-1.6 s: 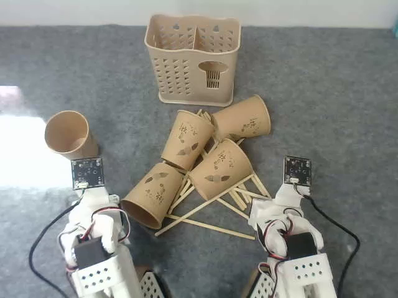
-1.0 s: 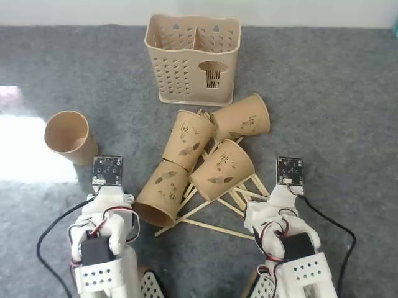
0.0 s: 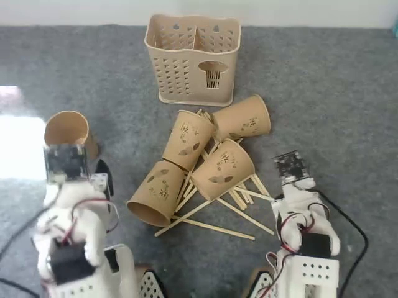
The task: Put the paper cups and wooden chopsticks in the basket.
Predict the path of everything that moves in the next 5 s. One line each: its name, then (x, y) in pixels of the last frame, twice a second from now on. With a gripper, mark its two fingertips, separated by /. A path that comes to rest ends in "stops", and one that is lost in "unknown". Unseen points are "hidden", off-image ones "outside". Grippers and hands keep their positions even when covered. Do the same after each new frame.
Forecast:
brown paper cup: (72, 137) (72, 137) (72, 137) (73, 136) (88, 104) (131, 52) (184, 24) (200, 26) (206, 34) (214, 44) (215, 45)
left gripper: (84, 161)/(101, 160) (82, 152)/(101, 150) (79, 143)/(101, 139) (82, 136)/(97, 133) (103, 100)/(108, 100) (147, 48)/(152, 49) (200, 21)/(205, 22) (215, 23)/(221, 24) (215, 26)/(229, 26) (191, 19)/(224, 18) (139, 41)/(185, 37)

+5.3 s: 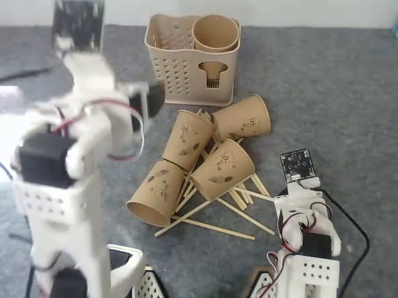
brown paper cup: (156, 194) (156, 194) (155, 194) (154, 193) (152, 193) (151, 193) (149, 192) stops
brown paper cup: (188, 140) (188, 140) (188, 139) (188, 138) (188, 138) (186, 137) (179, 135) stops
brown paper cup: (223, 169) (223, 169) (221, 166) (219, 161) (218, 156) (216, 152) (212, 148) stops
brown paper cup: (243, 119) (243, 119) (241, 116) (239, 112) (238, 108) (232, 108) (228, 109) stops
pair of wooden chopsticks: (188, 158) (188, 158) (187, 158) (186, 157) (185, 156) (183, 155) (181, 154) stops
pair of wooden chopsticks: (206, 169) (206, 169) (204, 167) (203, 165) (201, 163) (199, 162) (195, 160) (192, 158) stops
left gripper: (109, 92)/(162, 86) (98, 132)/(141, 127) (92, 146)/(130, 139) (86, 154)/(120, 145) (81, 161)/(110, 150) (83, 162)/(113, 152) (88, 163)/(117, 153) (94, 166)/(123, 160) (101, 177)/(129, 183) (114, 183)/(132, 200) (118, 188)/(128, 208)
right gripper: (291, 187)/(285, 189) (298, 172)/(291, 174) (283, 165)/(274, 170) (261, 161)/(251, 169) (239, 156)/(228, 168) (236, 153)/(226, 164) (232, 152)/(223, 163) (229, 156)/(220, 167) (229, 168)/(221, 178) stops

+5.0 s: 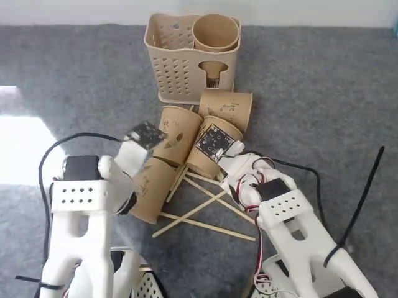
brown paper cup: (147, 191) (148, 192) (150, 188) (150, 188) (152, 187) (150, 178) (145, 170) (144, 170) (144, 170) (126, 161) (107, 144)
brown paper cup: (177, 135) (177, 135) (178, 136) (178, 136) (178, 136) (183, 133) (185, 131) stops
wooden chopstick: (202, 206) (202, 206) (202, 208) (201, 207) (198, 202) (196, 199) stops
wooden chopstick: (200, 225) (200, 225) (203, 228) (203, 228) (203, 228) (201, 231) stops
left gripper: (118, 188)/(128, 208) (123, 196)/(124, 220) (99, 178)/(106, 183) (107, 178)/(116, 189) (133, 193)/(140, 207) (126, 185)/(133, 195) (91, 160)/(101, 161) (94, 169)/(130, 172) (112, 180)/(148, 183) (115, 178)/(135, 179) (115, 168)/(120, 168)

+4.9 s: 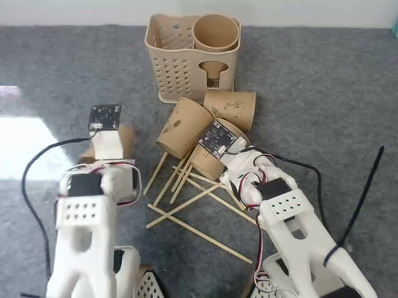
brown paper cup: (107, 152) (105, 109) (123, 63) (169, 24) (198, 16) (204, 20) stops
left gripper: (114, 174)/(119, 174) (118, 143)/(124, 141) (133, 101)/(140, 99) (170, 58)/(177, 58) (193, 42)/(203, 45) (185, 40)/(203, 45) (141, 66)/(167, 71) (87, 112)/(117, 114) (89, 152)/(111, 150) (91, 153)/(112, 150) (94, 153)/(114, 151)
right gripper: (232, 166)/(223, 175) (232, 166)/(223, 175) (232, 166)/(223, 175) (233, 165)/(224, 174) (236, 164)/(226, 173) (236, 164)/(226, 173) (249, 140)/(236, 147) (262, 98)/(244, 103) (237, 50)/(212, 54) (226, 28)/(205, 30) (222, 14)/(209, 13)

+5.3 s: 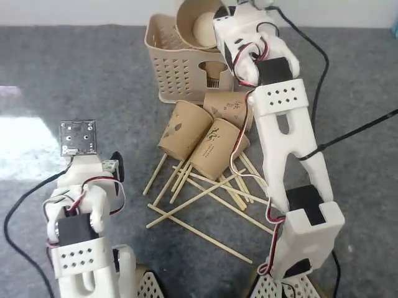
brown paper cup: (205, 24) (213, 26) (214, 34) (215, 39) stops
brown paper cup: (186, 130) (186, 130) (186, 130) (186, 130) (186, 130) (185, 130) (183, 130) (143, 106) (73, 88) (19, 97) (0, 115)
brown paper cup: (219, 149) (219, 149) (219, 149) (219, 149) (219, 149) (218, 149) (215, 147) (204, 144) (214, 149) (216, 141) (214, 113)
pair of wooden chopsticks: (172, 156) (172, 156) (172, 156) (172, 156) (172, 156) (172, 156) (172, 156) (159, 149) (156, 146) stops
pair of wooden chopsticks: (194, 155) (194, 155) (194, 155) (194, 155) (194, 155) (193, 154) (191, 154) (178, 146) (175, 144) stops
left gripper: (96, 154)/(116, 152) (97, 155)/(118, 154) (97, 156)/(118, 155) (98, 156)/(118, 155) (98, 158)/(119, 155) (99, 160)/(121, 157) (104, 163)/(126, 162) stops
right gripper: (228, 12)/(221, 11) (238, 11)/(232, 9) (253, 22)/(240, 22) (265, 45)/(246, 47) (254, 86)/(237, 92) (234, 116)/(224, 128) (223, 122)/(218, 133) (219, 126)/(216, 132) (220, 124)/(219, 129) (222, 114)/(221, 117) (224, 60)/(228, 55)

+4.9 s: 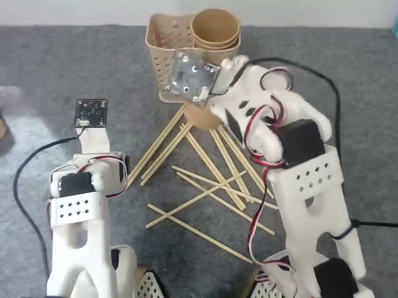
brown paper cup: (0, 115) hidden hidden hidden hidden hidden hidden hidden hidden hidden (3, 202)
brown paper cup: (210, 99) (227, 168) (189, 231) (160, 252) stops
left gripper: (104, 162)/(127, 160) (103, 161)/(126, 158) (86, 160)/(108, 155) (35, 158)/(50, 146) (0, 158)/(3, 142) outside outside outside outside outside (7, 189)/(12, 184)
right gripper: (225, 73)/(228, 68) (219, 9)/(229, 0) (237, 39)/(241, 37) (246, 101)/(239, 109) (244, 138)/(236, 146) (238, 162)/(230, 170) (232, 175)/(224, 183) (231, 179)/(224, 186) (231, 181)/(224, 188) stops

